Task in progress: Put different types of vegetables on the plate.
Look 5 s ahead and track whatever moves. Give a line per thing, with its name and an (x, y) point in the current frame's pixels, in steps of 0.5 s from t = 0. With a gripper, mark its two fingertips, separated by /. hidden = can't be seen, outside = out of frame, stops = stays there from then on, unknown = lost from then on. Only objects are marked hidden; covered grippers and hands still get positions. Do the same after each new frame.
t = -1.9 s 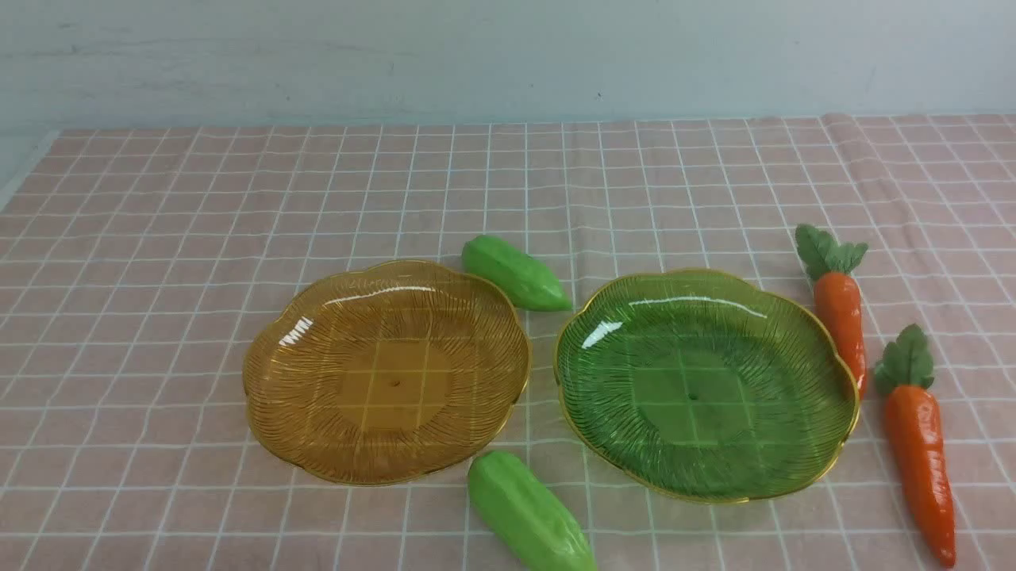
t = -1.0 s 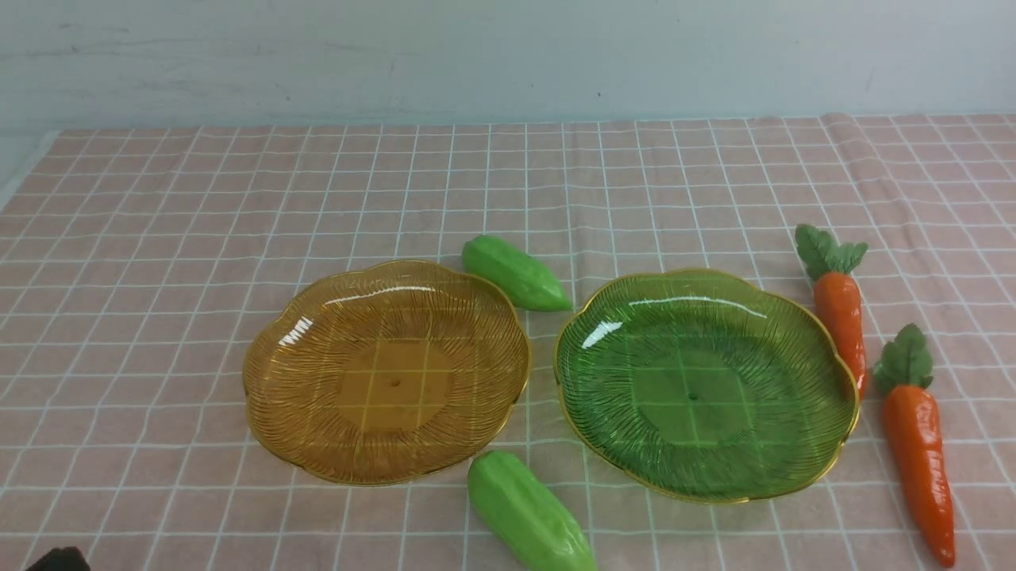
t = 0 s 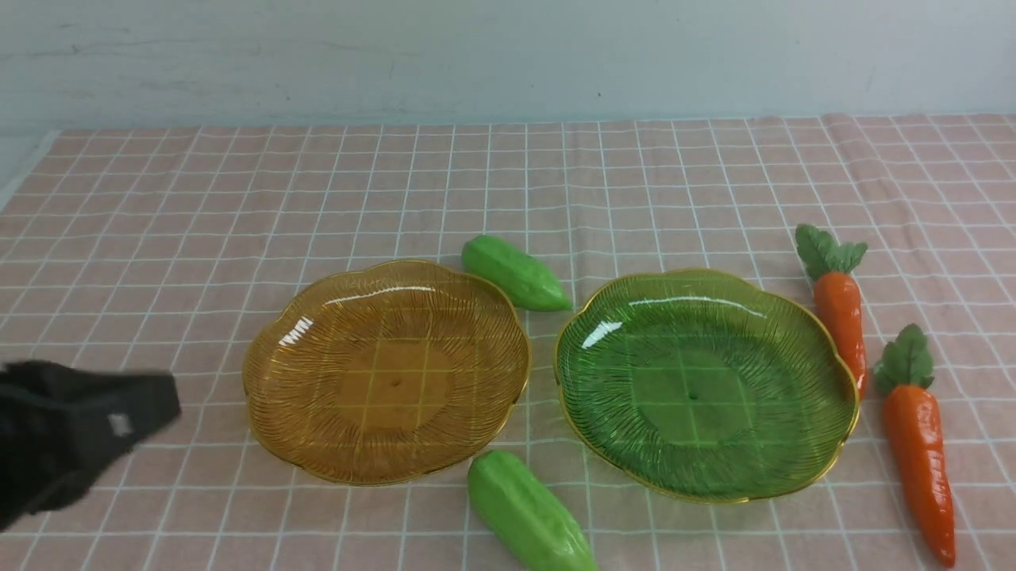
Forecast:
green gourd: (530, 514) (530, 514) (530, 514) (522, 519) (512, 525) (502, 531) (463, 447) (314, 346) (343, 388) (314, 388) (312, 385)
orange carrot with leaves: (918, 439) (918, 439) (918, 439) (918, 439) (918, 439) (918, 439) (918, 439) (918, 439) (918, 439) (948, 428) (869, 292)
robot's left gripper: (182, 401)/(182, 401) (384, 515)/(384, 515) (516, 482)/(536, 482) (499, 525)/(588, 507) outside (459, 431)/(508, 442) (304, 346)/(348, 344) (329, 362)/(385, 363) (333, 349)/(400, 348) (394, 293)/(395, 293) (458, 214)/(480, 212)
robot's right gripper: outside outside (1012, 437)/(1012, 437) (1009, 436)/(1009, 436) (1003, 438)/(1004, 438) outside outside (964, 430)/outside (912, 473)/(988, 487) (980, 412)/(1014, 418) (798, 324)/(826, 331)

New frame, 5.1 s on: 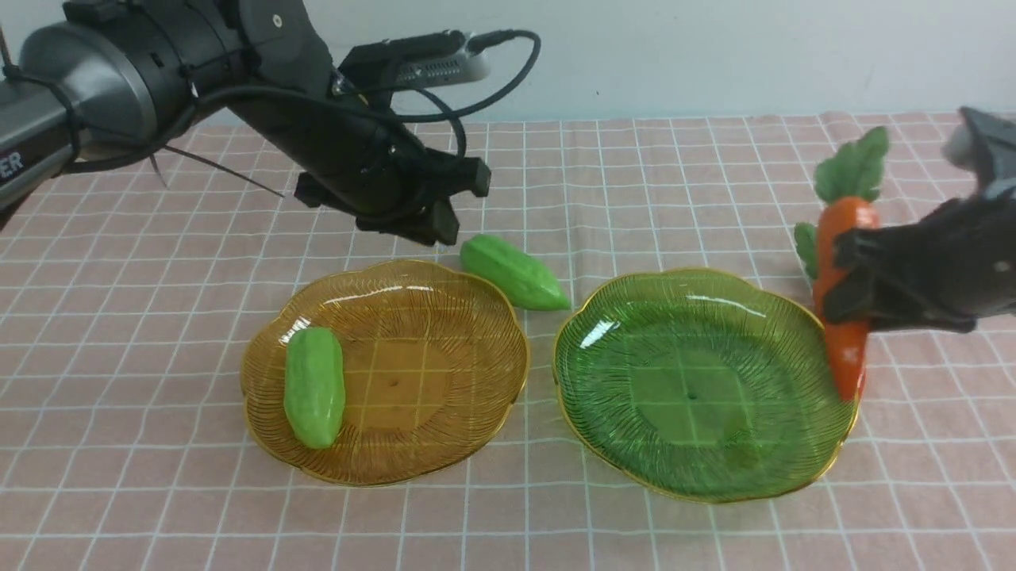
green gourd: (514, 273) (514, 273) (514, 274) (511, 278) (513, 279) (529, 162) (456, 210) (437, 299) (418, 356) (411, 382) (411, 382)
orange carrot with leaves: (848, 259) (697, 373) (674, 381) (695, 381) stops
orange carrot with leaves: (838, 306) (838, 306) (838, 306) (838, 306) (838, 306) (838, 306) (838, 306) (838, 306) (866, 261) (839, 267) (743, 375)
robot's left gripper: (469, 206)/(504, 202) (488, 221)/(541, 206) (485, 250)/(532, 228) (481, 264)/(528, 242) (497, 262)/(527, 247) (506, 119)/(536, 113) (450, 226)/(481, 226) (440, 279)/(471, 279) (411, 313)/(454, 315) (406, 242)/(430, 243) (186, 197)/(186, 197)
robot's right gripper: (775, 338)/(803, 344) (729, 376)/(795, 387) (733, 399)/(800, 406) (733, 401)/(800, 406) (733, 401)/(800, 405) (857, 277)/(943, 271) (841, 286)/(913, 293) (814, 291)/(879, 298) (848, 285)/(886, 289) (804, 256)/(844, 259) (794, 282)/(848, 279)

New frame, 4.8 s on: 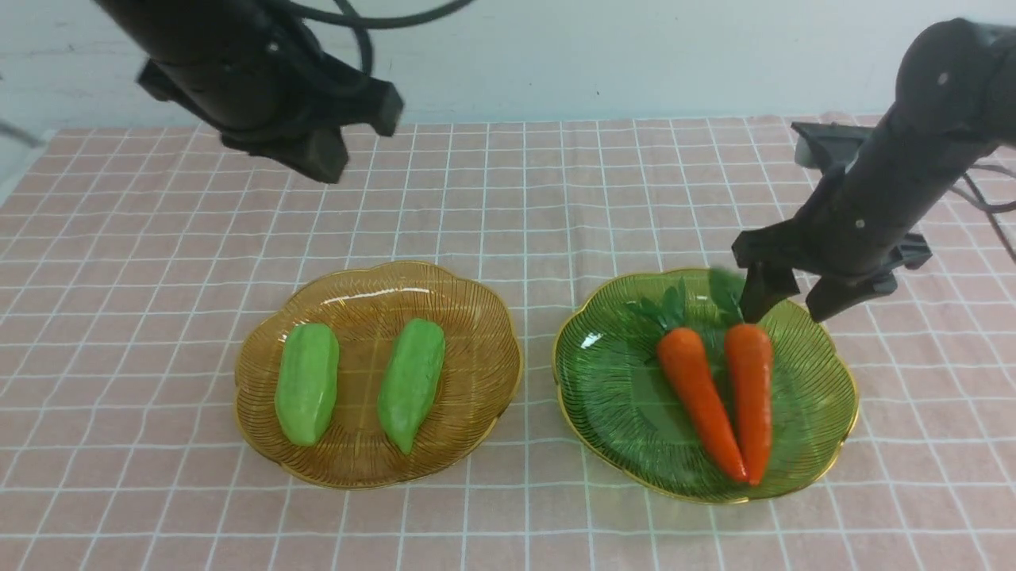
robot's left gripper: (294, 149)/(294, 149) (88, 371)/(88, 371) (120, 415)/(120, 415) (28, 444)/(28, 444) (12, 452)/(12, 452) outside stops
robot's right gripper: (752, 316)/(815, 316) outside outside outside outside outside outside outside outside stops

